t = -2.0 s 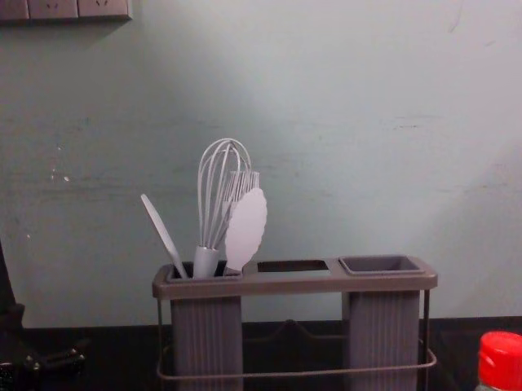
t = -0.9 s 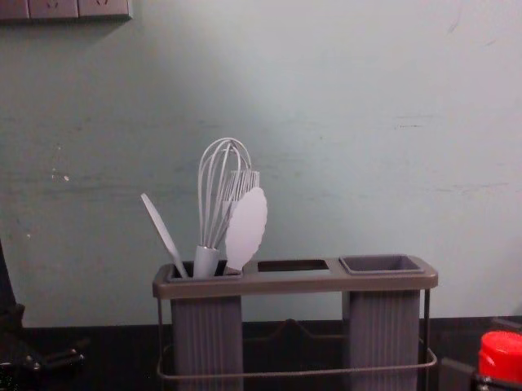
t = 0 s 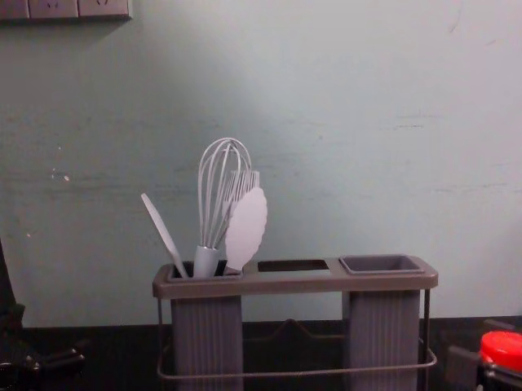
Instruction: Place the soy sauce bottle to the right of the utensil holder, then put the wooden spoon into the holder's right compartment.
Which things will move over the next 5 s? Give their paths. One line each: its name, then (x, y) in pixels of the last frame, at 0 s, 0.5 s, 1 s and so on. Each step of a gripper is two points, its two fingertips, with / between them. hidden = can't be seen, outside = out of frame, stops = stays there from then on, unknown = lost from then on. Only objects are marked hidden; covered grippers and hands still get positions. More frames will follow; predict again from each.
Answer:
glass sauce bottle with red cap: (500, 367) (507, 360) (510, 345) (506, 332) (497, 332) (488, 331) (480, 334) stops
right gripper: (452, 363)/(489, 333) (473, 333)/(498, 313) (487, 291)/(510, 276) (491, 262)/(513, 253) (479, 262)/(502, 256) (467, 262)/(490, 258) (454, 260)/(488, 255) (454, 241)/(500, 234) (439, 267)/(491, 252) (407, 330)/(463, 303) (382, 380)/(440, 345)

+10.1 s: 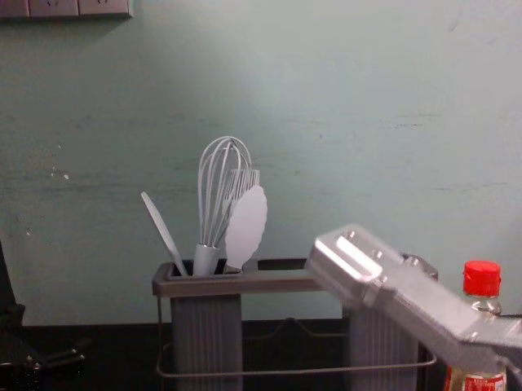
wooden spoon: hidden (380, 375) (448, 310) (467, 288) (462, 277) (425, 247) (380, 186) (356, 143) (349, 146) (353, 186) (357, 225)
right gripper: outside (341, 389)/(383, 376) (381, 283)/(436, 267) (393, 247)/(452, 230) (387, 230)/(447, 213) (346, 181)/(402, 169) (309, 113)/(359, 109) (293, 72)/(339, 74) (290, 76)/(335, 77) (296, 117)/(341, 115) (302, 159)/(346, 154)

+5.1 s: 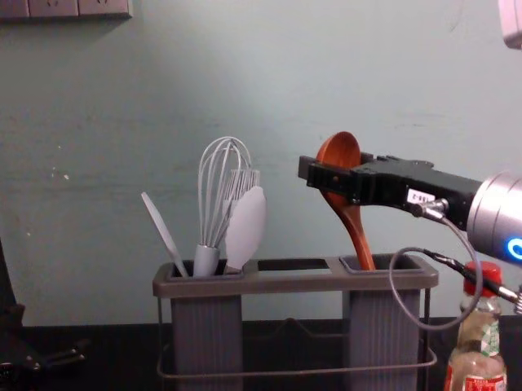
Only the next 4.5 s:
wooden spoon: (357, 233) (358, 241) (357, 256) (356, 265) stops
right gripper: (303, 167)/(347, 161) (306, 176)/(352, 169) (307, 171)/(364, 165) (354, 118)/(421, 117) (465, 103)/(505, 104) outside outside outside outside outside

